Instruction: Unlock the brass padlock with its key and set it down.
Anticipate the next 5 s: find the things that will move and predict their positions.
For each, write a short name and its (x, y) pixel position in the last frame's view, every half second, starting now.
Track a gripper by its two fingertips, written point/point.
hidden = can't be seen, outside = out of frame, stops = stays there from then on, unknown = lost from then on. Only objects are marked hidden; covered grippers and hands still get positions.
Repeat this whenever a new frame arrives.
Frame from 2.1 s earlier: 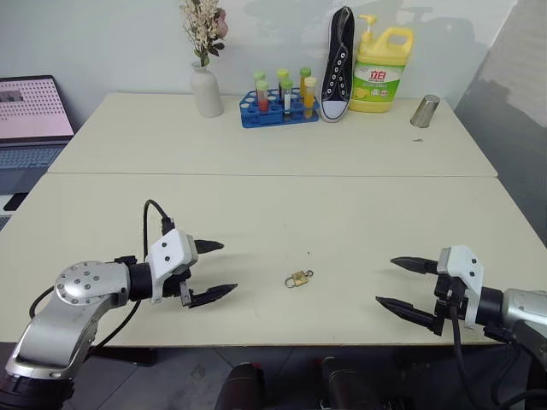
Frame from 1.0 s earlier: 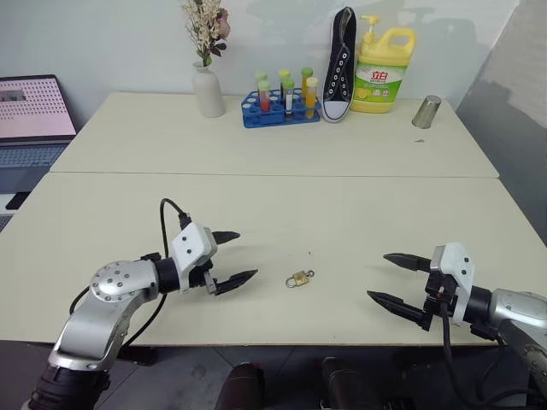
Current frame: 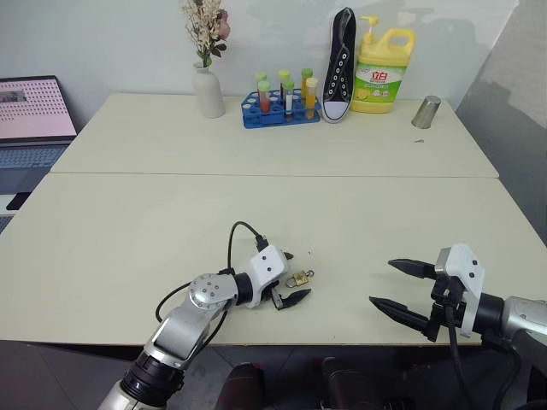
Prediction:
brass padlock: (297, 279) (292, 269) (287, 255) (288, 216) (289, 244) (290, 245) (291, 244) (291, 245) (289, 250) (289, 251) (292, 257)
small metal key: (309, 274) (304, 264) (298, 250) (302, 211) (304, 243) (305, 245) (306, 244) (306, 245) (305, 249) (304, 250) (308, 256)
left gripper: (294, 256)/(311, 290) (293, 252)/(306, 275) (290, 248)/(297, 259) (296, 205)/(300, 220) (300, 235)/(297, 249) (301, 236)/(299, 250) (302, 236)/(300, 250) (302, 237)/(301, 251) (301, 242)/(299, 255) (300, 242)/(298, 256) (303, 249)/(300, 262)
right gripper: (388, 262)/(369, 297) (385, 256)/(366, 291) (383, 247)/(362, 283) (359, 228)/(342, 261) (329, 221)/(317, 252) (312, 232)/(302, 254) (306, 238)/(301, 249) (303, 244)/(302, 247) (301, 248)/(301, 251) (300, 248)/(300, 252) (307, 250)/(300, 261)

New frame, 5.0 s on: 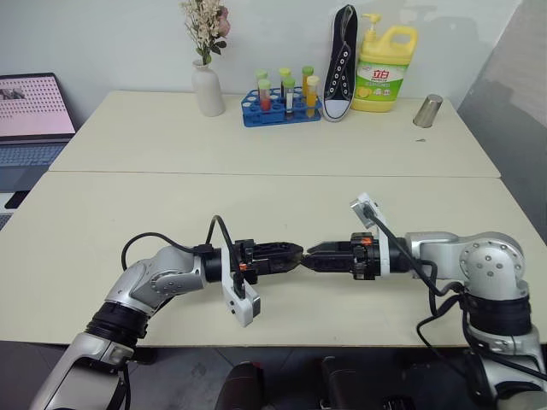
brass padlock: (292, 257) (293, 255) (291, 253) (290, 252) (290, 247) (305, 239) (306, 242) (305, 243) (305, 243) (306, 243) (307, 248)
left gripper: (303, 249)/(300, 262) (304, 245)/(301, 260) (303, 243)/(300, 259) (303, 242)/(301, 262) (301, 233)/(302, 263) (289, 218)/(296, 242) (288, 212)/(288, 215) (300, 234)/(301, 237) (303, 247)/(303, 250) (300, 238)/(301, 246) (288, 237)/(291, 262)
right gripper: (307, 250)/(300, 261) (308, 236)/(297, 262) (297, 242)/(294, 260) (292, 247)/(292, 255) (291, 243)/(291, 252) (306, 235)/(305, 244) (308, 238)/(307, 246) (308, 238)/(307, 247) (308, 238)/(307, 247) (308, 240)/(307, 249) (308, 245)/(307, 253)

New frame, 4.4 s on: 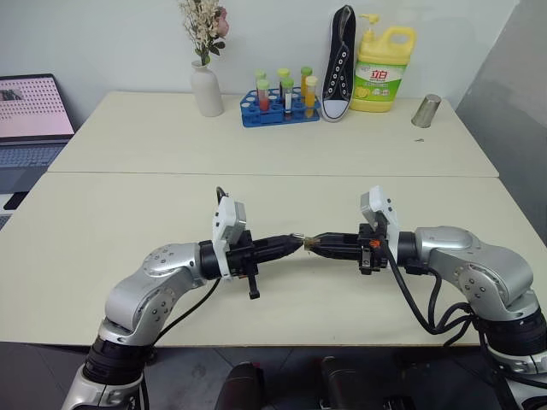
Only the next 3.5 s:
brass padlock: (306, 243) (307, 247) (307, 251) (304, 254) (307, 265) (310, 269) stops
left gripper: (303, 238)/(303, 243) (290, 238)/(293, 259) (278, 237)/(283, 275) (273, 238)/(279, 284) (275, 245)/(279, 292) (276, 252)/(279, 299) stops
right gripper: (308, 239)/(307, 248) (308, 244)/(307, 252) (308, 248)/(307, 256) (305, 252)/(303, 259) (307, 264)/(305, 270) (314, 266)/(308, 277) (341, 257)/(329, 286) (357, 251)/(348, 291)

